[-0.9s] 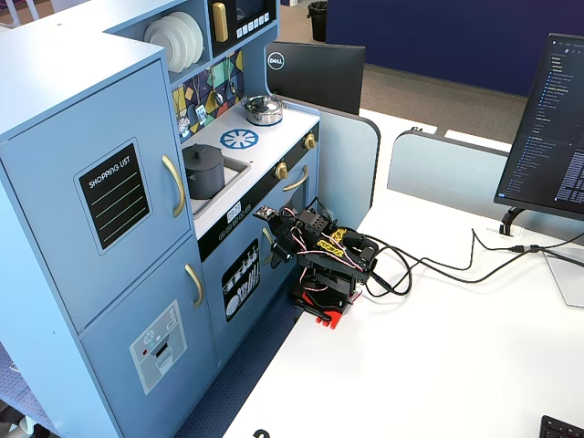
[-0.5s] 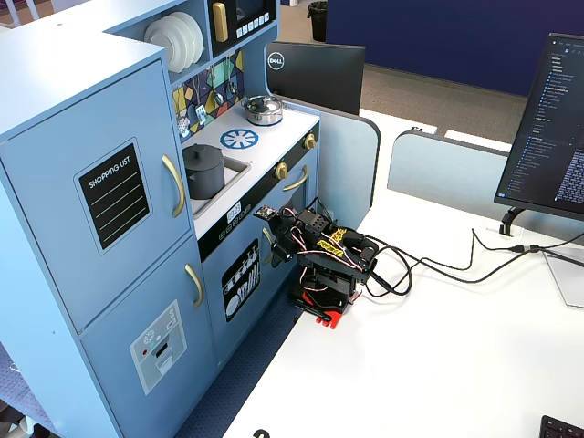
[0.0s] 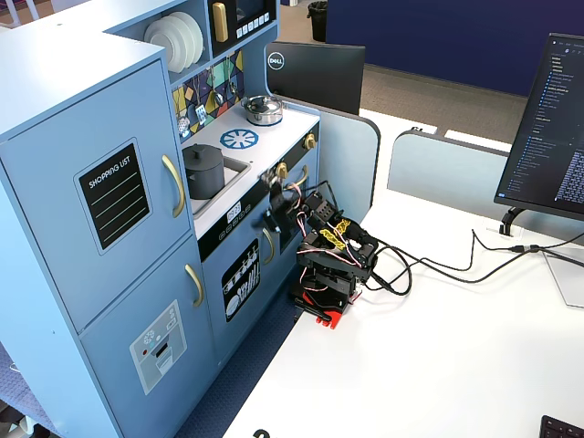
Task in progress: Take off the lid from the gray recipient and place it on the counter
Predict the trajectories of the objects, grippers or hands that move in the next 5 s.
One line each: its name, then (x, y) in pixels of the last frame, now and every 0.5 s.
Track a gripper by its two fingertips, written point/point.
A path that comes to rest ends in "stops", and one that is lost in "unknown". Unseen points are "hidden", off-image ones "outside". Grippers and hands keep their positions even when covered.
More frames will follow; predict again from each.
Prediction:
gray pot lid: (201, 157) (201, 157) (201, 157) (201, 157) (201, 157) (201, 155) (206, 145) (236, 133) (255, 131) (256, 142) (254, 147)
black robot gripper: (252, 227)/(255, 224) (224, 162)/(232, 156) (204, 159)/(221, 147) (196, 159)/(212, 146) (187, 158)/(203, 146) (186, 154)/(191, 148) (192, 144)/(198, 139) (227, 130)/(232, 127) (249, 128)/(253, 127) (248, 139)/(253, 137) (246, 143)/(252, 140)

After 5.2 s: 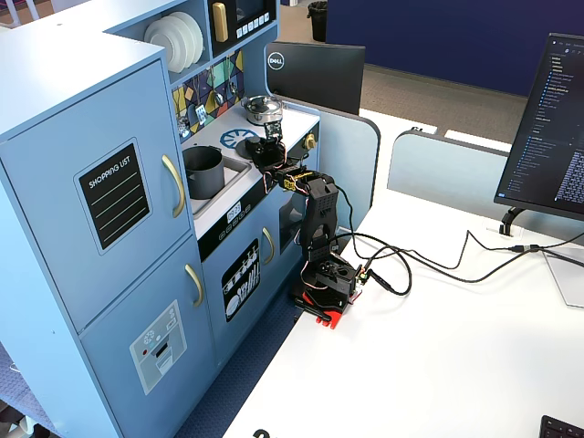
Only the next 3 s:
black robot gripper: (245, 144)/(252, 141) (243, 144)/(260, 139) (244, 153)/(268, 148) (256, 203)/(270, 199) (268, 254)/(272, 251) (271, 267)/(273, 264) (271, 270)/(274, 267)

